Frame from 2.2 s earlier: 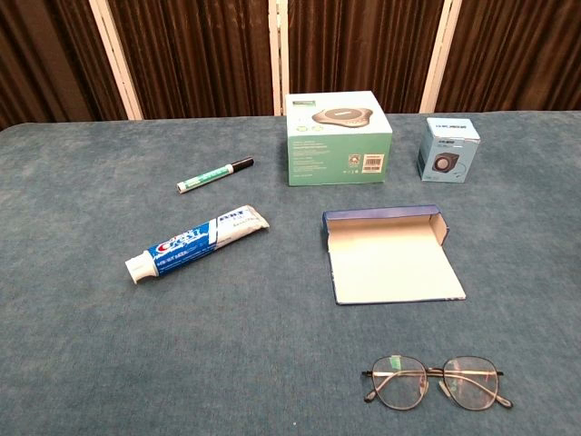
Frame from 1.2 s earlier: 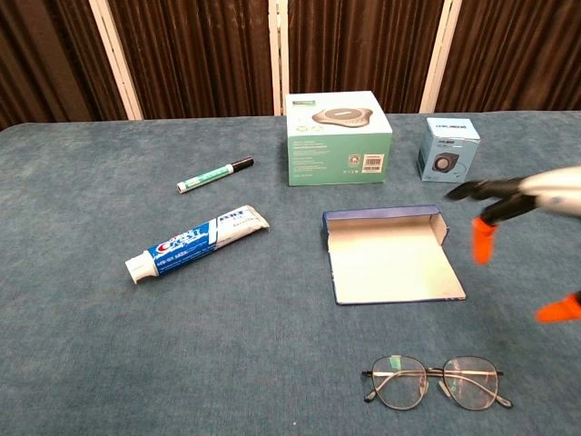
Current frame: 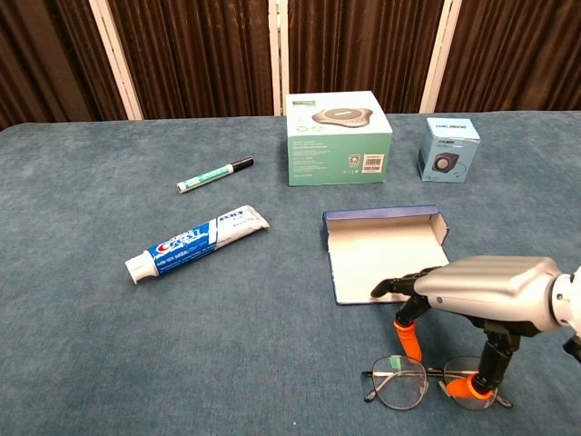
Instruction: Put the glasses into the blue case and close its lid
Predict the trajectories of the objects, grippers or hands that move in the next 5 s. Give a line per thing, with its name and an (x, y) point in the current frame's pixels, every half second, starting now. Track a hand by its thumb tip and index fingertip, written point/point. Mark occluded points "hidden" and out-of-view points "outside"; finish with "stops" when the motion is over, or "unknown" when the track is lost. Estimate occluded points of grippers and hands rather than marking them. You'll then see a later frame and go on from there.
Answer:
wire-framed glasses: (437, 382) (434, 369) (413, 309) (394, 262) (386, 243) (385, 243) (381, 238) (378, 232) stops
robot hand with orange fingertips: (448, 390)/(416, 360) (442, 374)/(432, 359) (420, 309)/(419, 302) (403, 257)/(398, 250) (397, 238)/(378, 214) (403, 249)/(352, 181) (396, 239)/(354, 176) (393, 229)/(356, 168) (414, 252)/(362, 189) (433, 291)/(373, 233) (423, 304)/(371, 250)

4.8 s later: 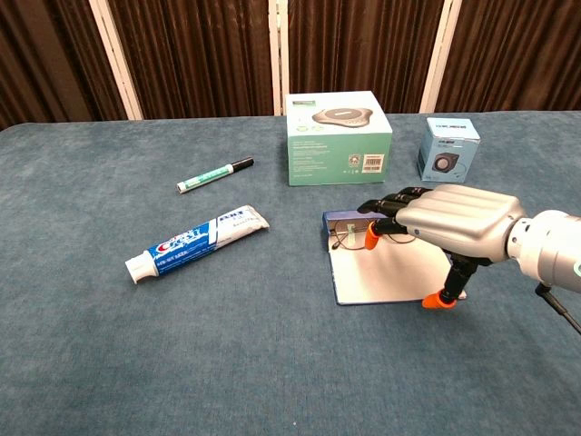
wire-framed glasses: (378, 232) (378, 232) (376, 230) (371, 225) (362, 214) (360, 212) (366, 241) (376, 262) hidden hidden hidden
blue glasses case: (392, 254) (392, 254) (390, 252) (385, 246) (371, 224) (367, 217) (379, 245) (392, 260) (381, 260) stops
robot hand with orange fingertips: (424, 303)/(369, 248) (422, 305)/(372, 253) (419, 304)/(375, 259) (413, 294)/(374, 254) (399, 258)/(371, 237) (393, 248)/(372, 236) (413, 257)/(401, 250) (420, 249)/(408, 241) (392, 238)/(371, 216) (396, 243)/(334, 169) (408, 276)/(342, 215)

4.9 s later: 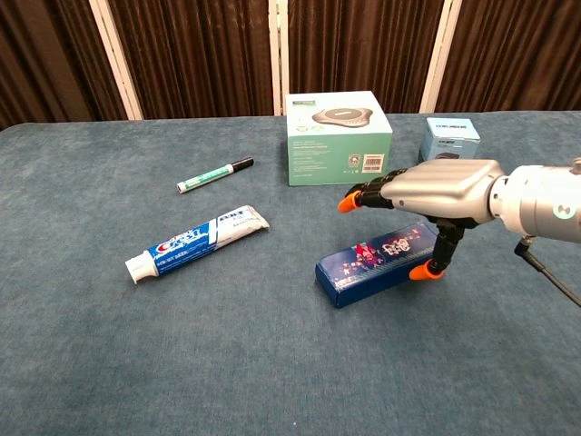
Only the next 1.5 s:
robot hand with orange fingertips: (411, 275)/(340, 209) (397, 280)/(350, 237) (410, 276)/(347, 212) (510, 214)/(444, 101)

